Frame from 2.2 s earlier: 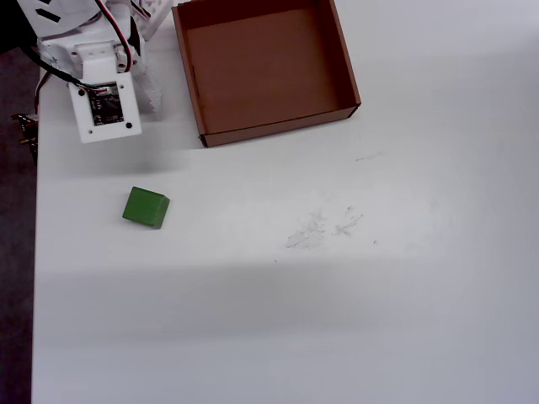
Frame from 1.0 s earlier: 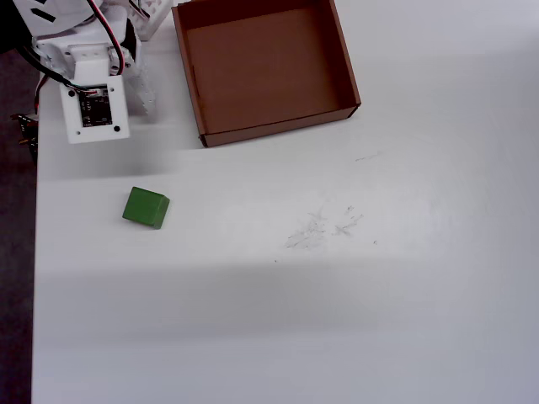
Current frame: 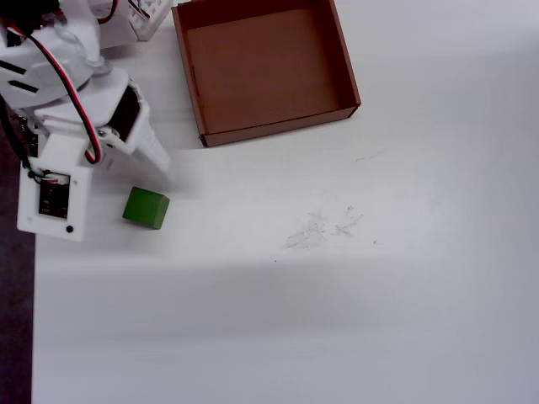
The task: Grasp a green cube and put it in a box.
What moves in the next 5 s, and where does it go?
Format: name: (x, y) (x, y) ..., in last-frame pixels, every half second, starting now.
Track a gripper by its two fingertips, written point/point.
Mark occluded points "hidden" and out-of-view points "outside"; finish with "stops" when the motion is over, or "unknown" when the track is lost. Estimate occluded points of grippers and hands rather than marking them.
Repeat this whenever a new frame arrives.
green cube: (146, 208) (146, 208) (146, 208) (146, 209) (147, 209) (147, 210) hidden hidden hidden (240, 71) (238, 71)
white robot gripper: (168, 169)/(108, 165) (184, 210)/(118, 199) (183, 215)/(119, 205) (177, 215)/(122, 205) (172, 216)/(126, 206) (176, 197)/(135, 190) (195, 148)/(153, 150) (214, 99)/(171, 110) (232, 78)/(192, 94) (250, 65)/(214, 83) (266, 48)/(218, 78)

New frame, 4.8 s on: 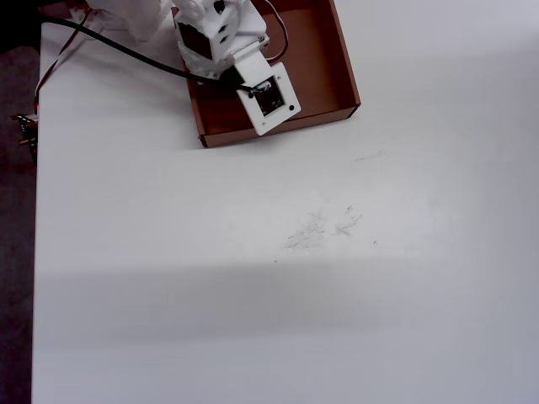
white robot gripper: (259, 55)/(221, 79) (271, 51)/(208, 83) (239, 91)/(157, 109) (139, 103)/(87, 116) (138, 104)/(89, 117) (139, 106)/(90, 117) (145, 111)/(96, 118) (150, 116)/(100, 118) stops

